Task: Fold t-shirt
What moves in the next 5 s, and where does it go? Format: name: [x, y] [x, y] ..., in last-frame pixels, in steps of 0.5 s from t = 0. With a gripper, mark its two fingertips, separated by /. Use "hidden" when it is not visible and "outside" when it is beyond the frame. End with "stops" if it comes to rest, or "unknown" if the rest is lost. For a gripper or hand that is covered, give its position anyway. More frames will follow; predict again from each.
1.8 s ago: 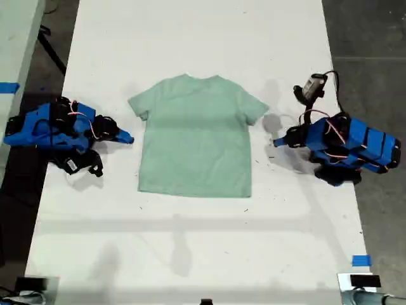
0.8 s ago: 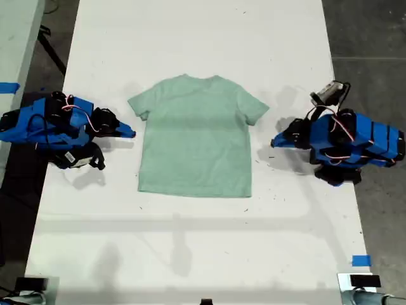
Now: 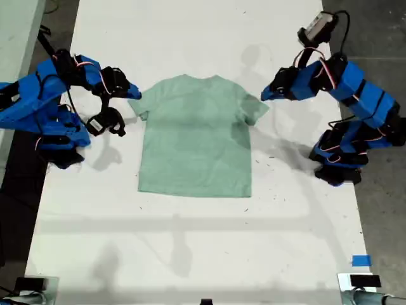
robot's left gripper: [139, 96]/[139, 96] [136, 88]/[143, 86] [135, 87]/[143, 84] [135, 88]/[143, 86] [134, 88]/[143, 86] [133, 89]/[142, 87] [133, 90]/[141, 88] [131, 93]/[140, 91] [132, 92]/[143, 89] [136, 94]/[147, 92] [140, 98]/[152, 96]
robot's right gripper: [265, 96]/[264, 96] [278, 86]/[267, 82] [278, 100]/[263, 98] [275, 106]/[260, 105] [272, 104]/[271, 104] [265, 90]/[264, 90] [227, 95]/[226, 95] [214, 106]/[200, 105] [240, 87]/[228, 86] [265, 96]/[256, 95] [268, 95]/[259, 94]

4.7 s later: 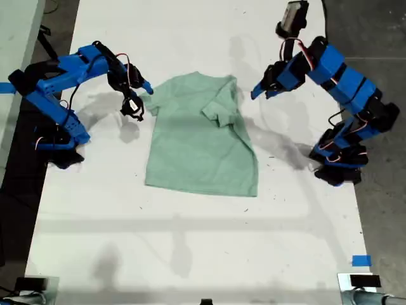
mint green t-shirt: [200, 135] [194, 132] [188, 128] [181, 125] [183, 126] [185, 127] [187, 128] [187, 128] [187, 128] [190, 129] [200, 133]
robot's left gripper: [138, 96]/[150, 94] [140, 101]/[152, 100] [141, 93]/[142, 93] [142, 77]/[142, 77] [187, 83]/[188, 83] [191, 91]/[204, 92] [172, 103]/[186, 108] [161, 125]/[173, 130] [162, 127]/[174, 132] [159, 128]/[171, 132] [158, 127]/[170, 132]
robot's right gripper: [266, 96]/[257, 95] [270, 96]/[261, 94] [275, 98]/[267, 97] [276, 99]/[269, 97] [278, 102]/[272, 101] [279, 105]/[272, 104] [269, 121]/[256, 121] [256, 143]/[242, 146] [248, 157]/[235, 159] [239, 161]/[238, 161] [258, 158]/[258, 158]

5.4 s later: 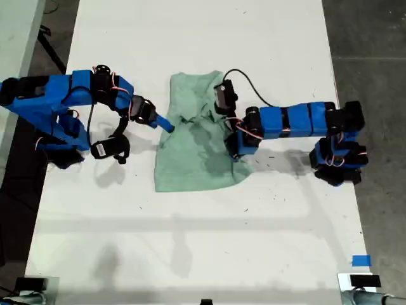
mint green t-shirt: [201, 135] [198, 135] [195, 135] [195, 135] [195, 135] [192, 136] [184, 133] [187, 134] [192, 135] stops
robot's left gripper: [159, 127]/[170, 131] [158, 127]/[169, 131] [157, 127]/[168, 131] [149, 140]/[161, 143] [148, 162]/[159, 165] [150, 165]/[151, 165] [136, 143]/[136, 143] [167, 154]/[167, 154] [179, 167]/[186, 170] [170, 155]/[184, 161] [152, 168]/[167, 175]
robot's right gripper: [238, 157]/[238, 157] [220, 172]/[219, 172] [219, 169]/[201, 174] [235, 134]/[219, 135] [261, 119]/[248, 117] [266, 120]/[254, 119] [268, 122]/[258, 120] [269, 123]/[258, 122] [268, 124]/[258, 123] [266, 132]/[256, 131] [243, 160]/[236, 161]

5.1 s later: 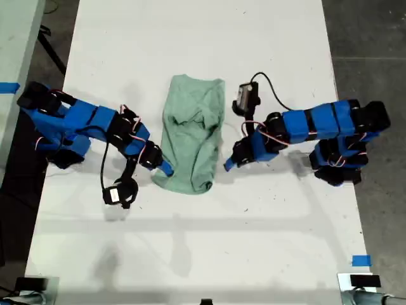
mint green t-shirt: [192, 135] [191, 136] [191, 136] [192, 137] [192, 151] [195, 139] [195, 132] [195, 127] stops
robot's left gripper: [155, 170]/[168, 175] [154, 173]/[167, 179] [157, 178]/[165, 181] [163, 185]/[165, 186] [164, 193]/[165, 194] [170, 162]/[171, 162] [171, 117]/[172, 117] [170, 109]/[183, 111] [151, 83]/[168, 82] [135, 106]/[145, 105] [129, 133]/[129, 133]
robot's right gripper: [238, 164]/[230, 165] [220, 173]/[210, 175] [213, 186]/[204, 188] [218, 187]/[217, 188] [219, 191]/[218, 191] [211, 159]/[210, 159] [209, 126]/[208, 126] [214, 109]/[205, 109] [250, 85]/[237, 83] [284, 105]/[277, 102] [272, 125]/[271, 125]

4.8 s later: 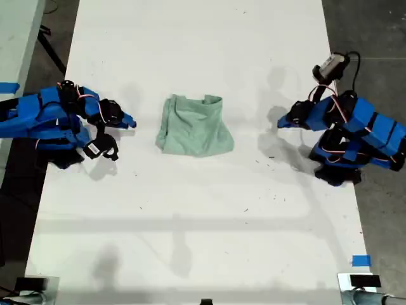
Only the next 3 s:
robot's left gripper: [129, 128]/[133, 127] [129, 133]/[129, 133] [129, 133]/[129, 133] [130, 135]/[131, 134] [129, 139]/[130, 138] stops
robot's right gripper: [281, 125]/[280, 125] [234, 114]/[234, 114] [196, 124]/[196, 124] [207, 90]/[207, 90] [224, 85]/[224, 85] [274, 132]/[273, 132] [275, 152]/[274, 151]

